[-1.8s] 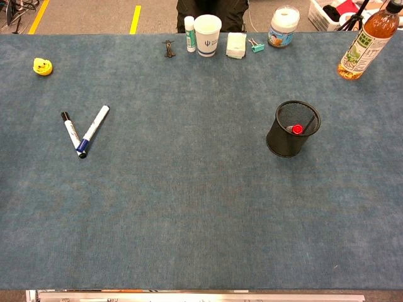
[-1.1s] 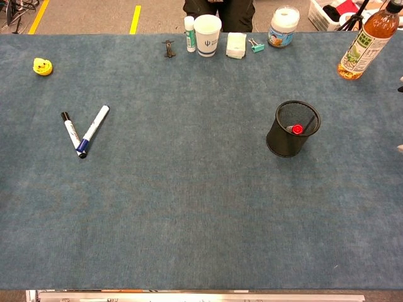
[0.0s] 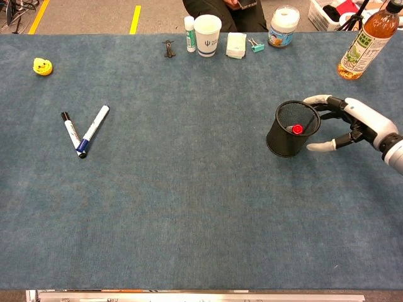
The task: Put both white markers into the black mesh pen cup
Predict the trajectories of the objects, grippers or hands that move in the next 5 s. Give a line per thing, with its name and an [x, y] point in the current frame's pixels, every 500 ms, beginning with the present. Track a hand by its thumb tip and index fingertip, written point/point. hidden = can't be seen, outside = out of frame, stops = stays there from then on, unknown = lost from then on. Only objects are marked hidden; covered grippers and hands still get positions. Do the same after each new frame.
black mesh pen cup: [292, 128] [292, 128] [288, 127] [298, 111] [318, 88] [355, 57] [377, 48] [385, 49] [389, 50] [394, 49] [397, 48]
white marker with red cap: [293, 130] [293, 130] [287, 128] [301, 112] [326, 90] [368, 60] [390, 52] [398, 55] [401, 56] stops
left robot hand: outside outside outside outside outside [0, 113]/[6, 78] [25, 134]/[47, 102] [40, 133]/[62, 108] [58, 144]/[80, 124] [62, 149]/[84, 131] [67, 153]/[89, 136]
right robot hand: [308, 147]/[304, 101] [292, 148]/[289, 103] [285, 145]/[281, 106] [294, 132]/[291, 88] [313, 112]/[312, 62] [347, 85]/[350, 30] [369, 78]/[373, 22] [377, 82]/[382, 24] [381, 82]/[386, 25] [385, 82]/[391, 25] [388, 82]/[394, 24]

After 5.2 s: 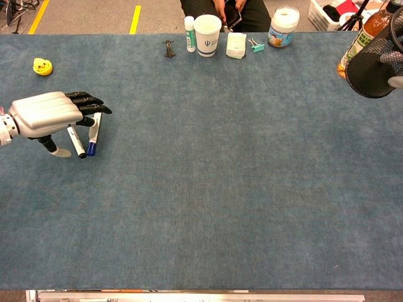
black mesh pen cup: [398, 48] [400, 48] [402, 46] [402, 46] [402, 45] [402, 44] [402, 45] [402, 43] [402, 42] [402, 43] [374, 63]
white marker with black cap: [74, 135] [74, 135] [74, 135] [74, 135] [74, 135] [73, 137] [73, 137] [73, 136] [72, 134] [71, 130] [78, 116]
white marker with red cap: [402, 57] [402, 57] hidden [402, 55] [402, 54] [402, 53] hidden hidden hidden hidden [380, 71]
left robot hand: [69, 154]/[92, 137] [69, 151]/[85, 137] [72, 149]/[88, 138] [67, 148]/[84, 138] [64, 150]/[80, 140] [65, 154]/[81, 143] [68, 155]/[82, 144] [73, 155]/[83, 146] [75, 152]/[84, 145] [75, 148]/[83, 141] [76, 126]/[83, 120]
right robot hand: [389, 81]/[395, 23] [390, 82]/[397, 24] [395, 79]/[402, 21] [395, 79]/[402, 21] [394, 78]/[401, 21] [396, 77]/[402, 20] [400, 78]/[402, 21] [402, 77]/[402, 20] outside outside [361, 97]/[364, 39]

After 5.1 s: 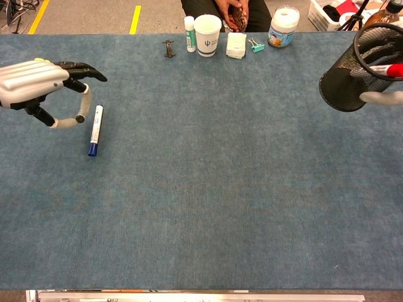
black mesh pen cup: [367, 67] [317, 82] [273, 92] [234, 100] [210, 103] [185, 106] [163, 105] [152, 103] [163, 96] [211, 75] [262, 66]
white marker with black cap: [79, 113] [84, 95] [87, 75] [89, 53] [95, 45] [103, 46] [123, 58] [135, 75] [158, 91] [209, 76] [260, 66]
white marker with red cap: [380, 71] [327, 85] [277, 96] [237, 103] [213, 104] [186, 110] [166, 107] [154, 104] [168, 98] [217, 76] [268, 66]
left robot hand: [77, 121]/[82, 115] [76, 96]/[84, 87] [75, 71]/[81, 59] [75, 45]/[80, 30] [81, 35]/[86, 20] [89, 35]/[94, 18] [110, 48]/[116, 34] [125, 65]/[133, 52] [107, 71]/[128, 14] [74, 75]/[96, 33] [63, 94]/[86, 66]
right robot hand: [361, 97]/[364, 39] [313, 109]/[312, 52] [271, 118]/[266, 64] [232, 124]/[224, 74] [209, 125]/[199, 79] [186, 128]/[176, 85] [164, 126]/[155, 83] [153, 124]/[144, 79] [164, 118]/[155, 73] [211, 99]/[200, 49] [260, 92]/[247, 40]

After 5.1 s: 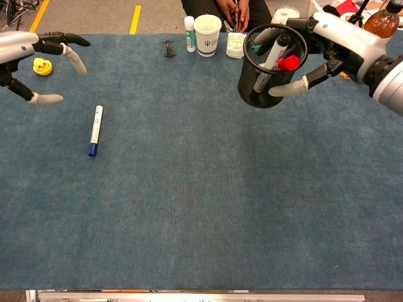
black mesh pen cup: [272, 65] [285, 68] [282, 76] [272, 81] [272, 81] [274, 78] [276, 77] stops
white marker with black cap: [270, 64] [286, 66] [284, 74] [275, 80] [275, 79] [277, 76] [279, 75] stops
white marker with blue cap: [96, 131] [96, 131] [96, 131] [96, 131] [96, 131] [96, 131] [96, 131] [96, 131] [94, 131] [92, 131] [88, 130]
white marker with red cap: [278, 65] [292, 67] [289, 75] [279, 81] [279, 80] [282, 77] [284, 75] stops
left robot hand: [62, 98]/[85, 72] [77, 128]/[101, 112] [84, 144]/[108, 134] [79, 147]/[103, 139] [78, 149]/[101, 141] [80, 151]/[101, 144] [81, 152]/[100, 145] [83, 151]/[100, 145] [83, 151]/[98, 146] [83, 153]/[94, 149] [87, 152]/[96, 148]
right robot hand: [269, 92]/[256, 39] [282, 94]/[269, 41] [279, 101]/[267, 49] [270, 107]/[258, 55] [270, 106]/[257, 55] [272, 103]/[260, 53] [274, 102]/[262, 51] stops

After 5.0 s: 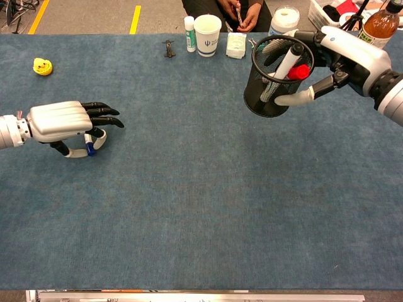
black mesh pen cup: [278, 75] [272, 80] [250, 87] [220, 93] [193, 97] [178, 98] [166, 99] [153, 101] [145, 104] [144, 103] [178, 105]
white marker with black cap: [281, 73] [275, 78] [256, 86] [227, 94] [199, 99] [182, 101] [169, 101] [155, 103] [147, 105] [149, 103] [186, 105]
white marker with blue cap: [88, 130] [92, 123] [96, 105] [92, 76] [88, 49] [88, 34] [94, 37] [110, 48] [122, 60] [143, 94] [180, 100]
white marker with red cap: [286, 74] [279, 79] [260, 85] [231, 91] [204, 95] [188, 97] [175, 97] [162, 98] [155, 101] [156, 97] [190, 97]
left robot hand: [87, 152]/[96, 148] [90, 138]/[99, 132] [89, 112]/[96, 103] [82, 77]/[88, 65] [74, 42]/[80, 27] [71, 19]/[77, 4] [74, 19]/[82, 4] [93, 30]/[101, 18] [104, 40]/[116, 22] [107, 52]/[134, 9] [86, 52]/[106, 0]
right robot hand: [276, 100]/[264, 50] [270, 105]/[257, 55] [250, 111]/[236, 62] [220, 116]/[207, 70] [194, 119]/[182, 75] [179, 120]/[169, 76] [166, 119]/[158, 77] [153, 121]/[146, 79] [145, 124]/[139, 81] [144, 123]/[138, 80] [179, 125]/[170, 84]

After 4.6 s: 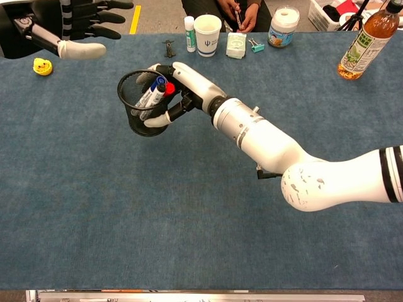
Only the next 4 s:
black mesh pen cup: [144, 103] [186, 105] [196, 116] [192, 125] [203, 124] [213, 124] [216, 127] stops
white marker with black cap: [152, 103] [194, 105] [204, 117] [200, 127] [201, 114] [202, 105] [205, 111] [211, 113] [214, 113]
white marker with blue cap: [148, 96] [188, 101] [198, 112] [194, 122] [203, 110] [209, 101] [214, 110] [222, 113] [225, 113]
white marker with red cap: [158, 94] [198, 98] [207, 110] [203, 120] [205, 121] [207, 124] [215, 128] [222, 130] [223, 129]
left robot hand: [105, 50]/[129, 0] [81, 53]/[100, 0] [77, 63]/[98, 6] [74, 67]/[98, 11] [76, 71]/[102, 20] [80, 75]/[108, 28] [81, 78]/[109, 31] [80, 75]/[107, 30] [69, 68]/[92, 19]
right robot hand: [145, 123]/[138, 81] [187, 125]/[178, 85] [197, 136]/[188, 98] [194, 144]/[184, 108] [201, 138]/[196, 94] [208, 136]/[204, 84] [210, 144]/[206, 87] [220, 145]/[213, 83] [267, 113]/[257, 54]

